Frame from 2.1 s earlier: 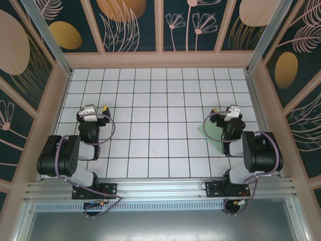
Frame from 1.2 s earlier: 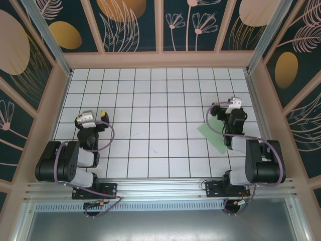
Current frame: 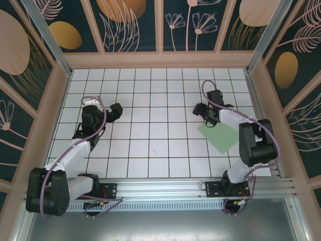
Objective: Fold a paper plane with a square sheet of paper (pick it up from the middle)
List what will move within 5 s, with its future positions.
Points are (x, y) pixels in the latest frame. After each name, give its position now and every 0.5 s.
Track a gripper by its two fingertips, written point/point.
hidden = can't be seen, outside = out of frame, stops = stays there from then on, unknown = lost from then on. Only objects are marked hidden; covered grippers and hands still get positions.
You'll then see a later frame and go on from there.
green square paper sheet: (220, 133) (215, 130) (204, 126) (190, 124) (190, 124) (190, 124) (190, 124) (190, 124) (191, 123) (183, 122) (176, 122)
robot's left gripper: (104, 111)/(118, 105) (104, 112)/(118, 106) (103, 113)/(118, 107) (108, 113)/(122, 108) (130, 116)/(145, 114) (128, 113)/(143, 111) (137, 111)/(150, 109) stops
robot's right gripper: (197, 112)/(208, 118) (205, 115)/(216, 122) (181, 116)/(193, 119) (169, 114)/(181, 115) (182, 116)/(196, 118) (181, 120)/(196, 122) (182, 123)/(196, 124) (182, 122)/(197, 123) (183, 122)/(197, 123) (184, 121)/(195, 122) (177, 117)/(184, 118)

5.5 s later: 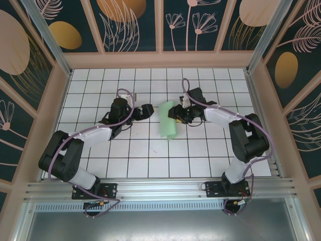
green square paper sheet: (168, 121) (173, 123) (177, 126) stops
robot's left gripper: (141, 110)/(153, 108) (150, 112)/(157, 110) (160, 116)/(164, 115) (162, 117)/(166, 116) (163, 117)/(166, 116) (163, 117)/(166, 116) (164, 117)/(167, 115) (164, 118)/(167, 117) (165, 116)/(168, 114) (165, 116)/(168, 115) (169, 117)/(170, 116)
robot's right gripper: (168, 116)/(174, 119) (178, 121)/(187, 125) (182, 124)/(191, 127) stops

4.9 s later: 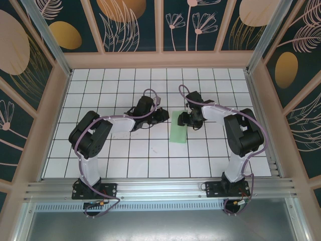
robot's left gripper: (168, 116)/(169, 116) (172, 117)/(172, 117) (174, 120)/(174, 120) stops
robot's right gripper: (181, 124)/(190, 125) (181, 124)/(191, 126) (181, 124)/(191, 126) (181, 124)/(191, 126) (183, 116)/(190, 119) (180, 122)/(182, 124) (182, 127)/(185, 128) (183, 127)/(186, 129) (182, 130)/(184, 132) (182, 132)/(185, 133) (181, 137)/(184, 138)

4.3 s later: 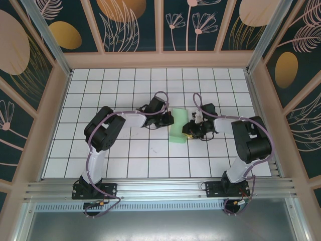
robot's right gripper: (182, 132)/(185, 134) (180, 132)/(183, 133) (181, 136)/(184, 138) (181, 141)/(184, 142) (181, 131)/(184, 132) (181, 127)/(184, 128) (183, 120)/(185, 122) (183, 122)/(185, 124) (182, 111)/(185, 113) (183, 117)/(186, 119) (183, 111)/(186, 113)

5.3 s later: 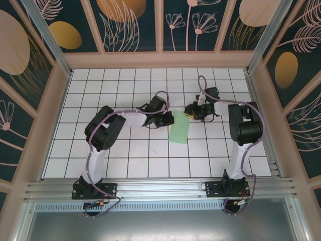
robot's right gripper: (184, 112)/(187, 115) (184, 109)/(187, 111) (185, 110)/(188, 112) (185, 109)/(188, 111) (185, 111)/(188, 113) (186, 114)/(189, 116) (185, 121)/(188, 124) (182, 121)/(185, 123) (183, 130)/(186, 132) (182, 137)/(185, 139) (180, 138)/(183, 140)

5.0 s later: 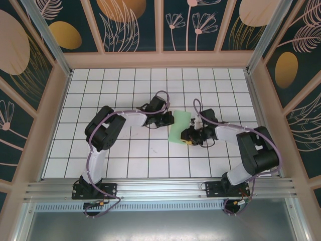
robot's left gripper: (173, 122)/(173, 122) (173, 122)/(174, 122) (166, 119)/(171, 117) (166, 120)/(171, 119) (168, 122)/(173, 120) (169, 123)/(173, 122) (171, 124)/(175, 122) (171, 124)/(175, 122) (171, 123)/(175, 122) (167, 123)/(172, 121) (166, 131)/(171, 129)
robot's right gripper: (180, 139)/(183, 141) (183, 132)/(187, 134) (186, 124)/(189, 125) stops

